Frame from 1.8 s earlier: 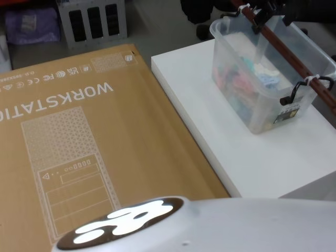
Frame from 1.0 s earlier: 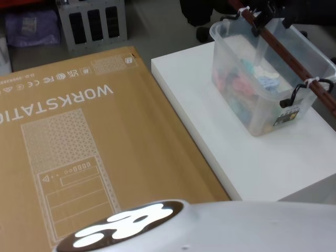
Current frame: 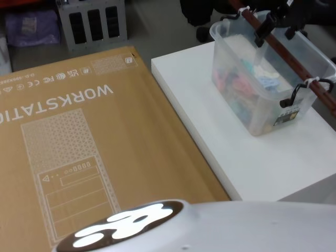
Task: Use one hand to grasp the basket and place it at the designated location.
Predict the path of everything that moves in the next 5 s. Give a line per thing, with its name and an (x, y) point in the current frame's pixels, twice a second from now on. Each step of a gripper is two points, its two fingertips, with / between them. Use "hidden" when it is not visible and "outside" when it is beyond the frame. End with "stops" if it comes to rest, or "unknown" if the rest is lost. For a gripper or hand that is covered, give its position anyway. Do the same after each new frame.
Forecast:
clear plastic basket with wooden handle: (268, 72) (268, 72) (268, 72) (268, 72) (270, 72) (274, 68) (273, 48) (270, 36) (258, 27) (232, 28) (211, 35)
robot's right gripper: (280, 55)/(263, 28) (280, 63)/(263, 38) (283, 66)/(267, 42) (279, 60)/(270, 47) (276, 57)/(272, 50) (279, 53)/(275, 46) (283, 29)/(278, 22) (283, 16)/(278, 8) outside outside (212, 8)/(203, 2)

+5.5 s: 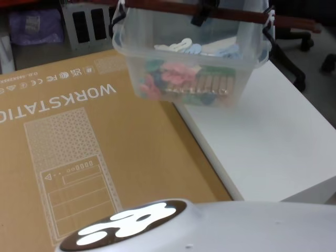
clear plastic basket with wooden handle: (191, 43) (181, 75) (172, 102) (155, 121) (139, 137) (131, 147) (126, 152) (120, 156) (118, 160) (117, 163) (118, 163)
robot's right gripper: (198, 24)/(188, 20) (188, 48)/(178, 46) (182, 85)/(172, 84) (165, 101)/(154, 101) (154, 113)/(143, 114) (141, 128)/(131, 129) (135, 134)/(125, 135) (132, 137)/(122, 138) (128, 143)/(118, 144) (128, 149)/(119, 150) (130, 149)/(120, 151)

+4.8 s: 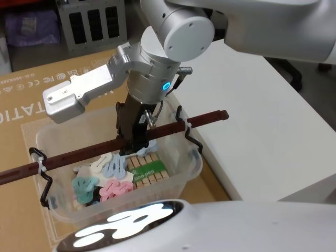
clear plastic basket with wooden handle: (118, 163) (118, 163) (119, 162) (119, 162) (119, 162) (119, 162) (119, 162) (119, 162) (119, 162) (120, 161) (120, 155)
robot's right gripper: (129, 149)/(119, 150) (131, 150)/(121, 152) (140, 147)/(112, 151) (144, 132)/(103, 133) (147, 115)/(105, 112) (144, 117)/(101, 114) (143, 127)/(101, 127) (147, 138)/(107, 142) (147, 141)/(108, 146) (143, 141)/(110, 145) (133, 141)/(118, 143)

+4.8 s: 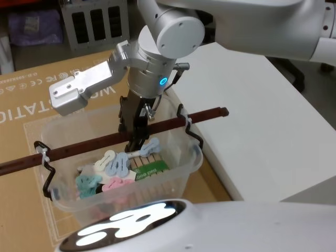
clear plastic basket with wooden handle: (120, 160) (119, 149) (118, 138) (119, 122) (131, 88) (153, 66) (175, 44) (203, 28) (233, 19) (254, 20) (270, 27)
robot's right gripper: (136, 141)/(114, 144) (129, 140)/(120, 140) (125, 129)/(115, 129) (125, 112)/(115, 110) (138, 75)/(127, 71) (157, 42)/(147, 36) (180, 15)/(172, 8) outside outside outside (274, 3)/outside

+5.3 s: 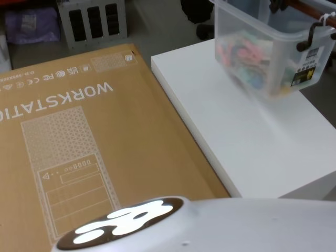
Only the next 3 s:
clear plastic basket with wooden handle: (275, 37) (269, 56) (264, 62) (260, 66) stops
robot's right gripper: (277, 16)/(273, 9) (271, 33)/(267, 26) (265, 45)/(261, 39) (265, 55)/(261, 49) (267, 58)/(260, 48) (275, 54)/(260, 31) (282, 38)/(266, 8)

